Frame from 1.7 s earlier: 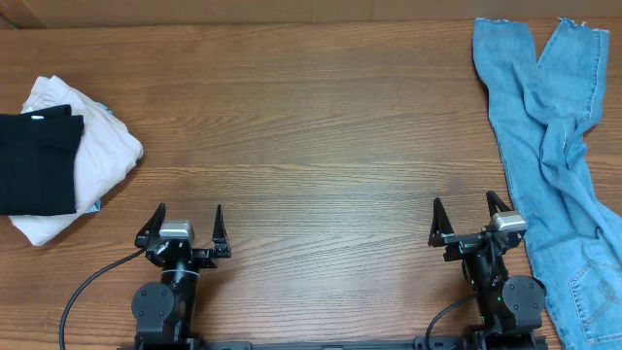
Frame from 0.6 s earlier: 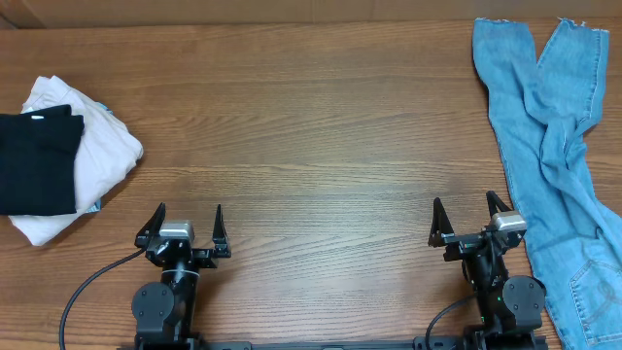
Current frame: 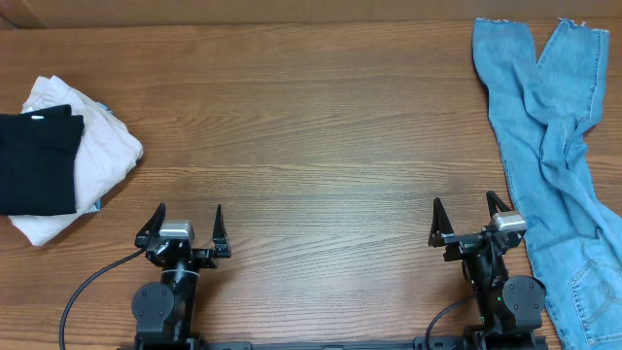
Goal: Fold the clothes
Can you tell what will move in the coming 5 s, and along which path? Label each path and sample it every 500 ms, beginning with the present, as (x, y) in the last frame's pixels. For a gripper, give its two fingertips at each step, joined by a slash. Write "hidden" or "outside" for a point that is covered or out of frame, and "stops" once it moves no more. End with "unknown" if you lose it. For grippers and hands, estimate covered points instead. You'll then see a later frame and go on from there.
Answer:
robot's left gripper: (166, 205)/(218, 206) (166, 205)/(218, 206) (166, 205)/(218, 206) (166, 205)/(218, 206) (171, 207)/(222, 208) (157, 209)/(214, 209) (175, 202)/(227, 203) (177, 199)/(229, 200) (176, 195)/(228, 197) stops
robot's right gripper: (437, 200)/(487, 193) (437, 200)/(487, 193) (437, 200)/(487, 193) (437, 200)/(487, 193) (453, 200)/(501, 204) (480, 166)/(536, 184) (500, 194)/(549, 218) (511, 217)/(545, 238) (515, 173)/(521, 176) (472, 125)/(503, 137) (511, 199)/(550, 221)

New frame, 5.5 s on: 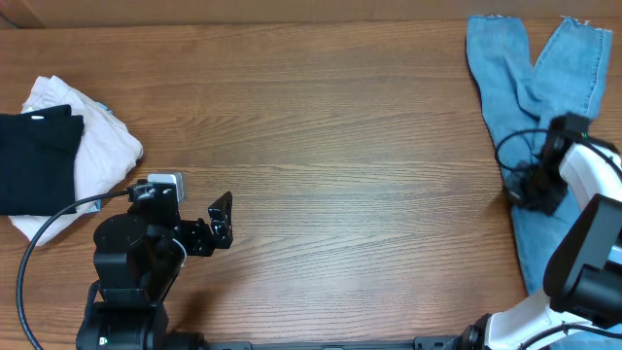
blue jeans: (558, 174) (493, 157) (429, 140) (380, 126) (352, 117) (324, 107) (314, 116) (308, 131) (304, 139) stops
robot's left gripper: (176, 192)/(229, 194) (176, 190)/(228, 192) (187, 191)/(237, 192) (271, 208)/(309, 204) (302, 226)/(321, 214) (217, 145)/(217, 144) (182, 93)/(183, 92) (198, 156)/(199, 157) (225, 169)/(226, 169) stops
robot's right gripper: (511, 198)/(512, 198) (363, 47)/(389, 51) (448, 78)/(496, 95) (524, 98)/(571, 126) (523, 97)/(569, 126) (522, 97)/(568, 126) (501, 90)/(545, 115) (431, 67)/(470, 79) (395, 53)/(428, 60) (391, 62)/(422, 68) (402, 71)/(419, 73)

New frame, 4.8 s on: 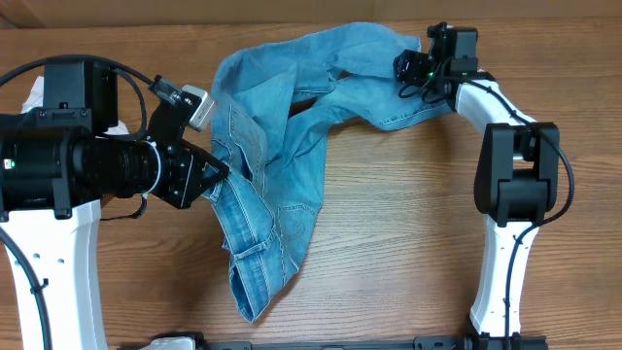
blue jeans: (302, 139) (300, 139) (281, 123) (329, 62) (308, 106) (314, 108) (320, 112) stops
robot's left gripper: (223, 168)/(227, 170) (220, 168)/(225, 170) (138, 70)/(142, 70) (120, 91)/(123, 91) (154, 154)/(155, 154) (160, 167)/(192, 156) (208, 186)/(230, 176) (223, 201)/(245, 192) (222, 203)/(245, 194) stops
robot's right gripper: (396, 66)/(423, 71) (412, 75)/(412, 75) (490, 11)/(490, 11) (591, 50)/(591, 50) (595, 98)/(595, 98) (591, 94)/(599, 98) (555, 80)/(583, 95) (529, 99)/(555, 120) (542, 123)/(562, 150) (542, 133)/(557, 161) (551, 149)/(552, 149)

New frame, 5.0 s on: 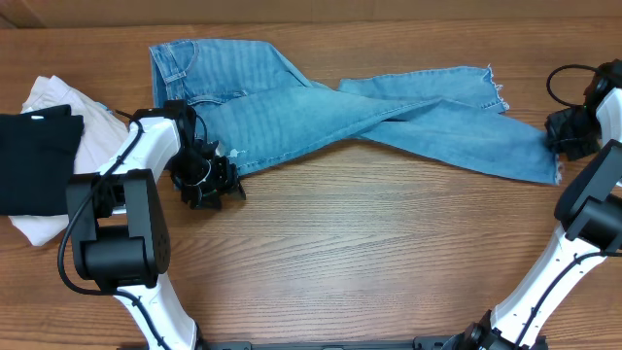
blue jeans: (323, 112) (323, 108) (316, 107) (319, 110) (336, 122) (362, 139) (382, 153) (382, 153) (382, 153) (368, 165) (355, 177)
robot's left gripper: (222, 207)/(245, 197) (222, 207)/(245, 197) (222, 206)/(244, 196) (220, 205)/(243, 195) (209, 205)/(231, 194) (202, 205)/(224, 194) (209, 207)/(226, 198) (219, 155)/(238, 149) (271, 179)/(279, 179) (257, 202)/(263, 201) (204, 222)/(210, 218)
robot's right gripper: (551, 149)/(552, 149) (560, 112)/(560, 112) (527, 71)/(528, 71) (556, 65)/(556, 65) (574, 123)/(575, 123) outside outside (602, 156)/outside (588, 161)/(615, 183) (582, 162)/(611, 185) (563, 178)/(590, 200)

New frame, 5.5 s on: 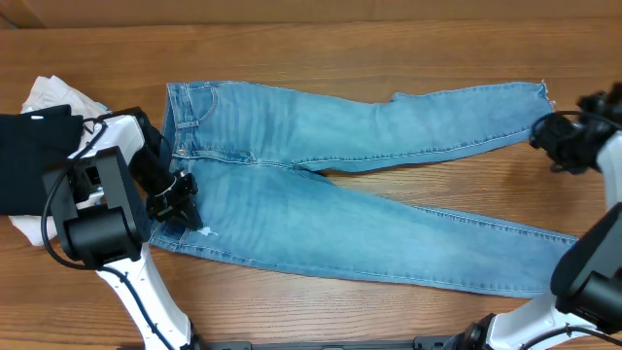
blue jeans: (341, 190) (339, 189) (340, 189) (337, 188) (336, 188) (335, 188) (323, 189) stops
robot's left gripper: (197, 227)/(202, 224) (197, 150)/(217, 143) (227, 154)/(245, 150) (213, 158)/(231, 151) (213, 159)/(229, 151) (212, 160)/(230, 150) (185, 153)/(214, 140) (157, 169)/(196, 155) (155, 143)/(185, 135) (148, 169)/(173, 160) (112, 185)/(136, 170)
robot's right gripper: (523, 133)/(546, 148) (493, 110)/(516, 121) (473, 111)/(499, 121) (477, 112)/(504, 123) (511, 117)/(539, 130) (517, 119)/(549, 135) (547, 90)/(588, 114) (548, 109)/(593, 139) (538, 107)/(581, 137) stops

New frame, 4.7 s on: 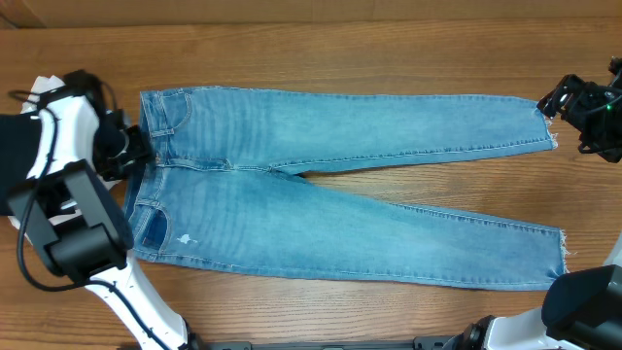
folded black garment: (36, 162) (22, 165) hidden hidden hidden (21, 167) stops
folded white garment: (70, 160) (57, 160) stops
robot's left gripper: (129, 176)/(154, 164) (106, 188)/(131, 172) (91, 191)/(120, 171) (120, 149)/(156, 136) (147, 200)/(185, 185) (169, 267)/(201, 241) (121, 277)/(143, 247) (130, 269)/(149, 243) (143, 249)/(145, 246) stops
robot's right gripper: (539, 106)/(581, 136) (539, 105)/(582, 135) (538, 105)/(581, 135) (558, 122)/(598, 160) (524, 184)/(555, 228) (486, 214)/(508, 259) (486, 212)/(507, 257) (486, 213)/(507, 258) (490, 213)/(508, 260) (529, 227)/(533, 277) (539, 256)/(536, 304)

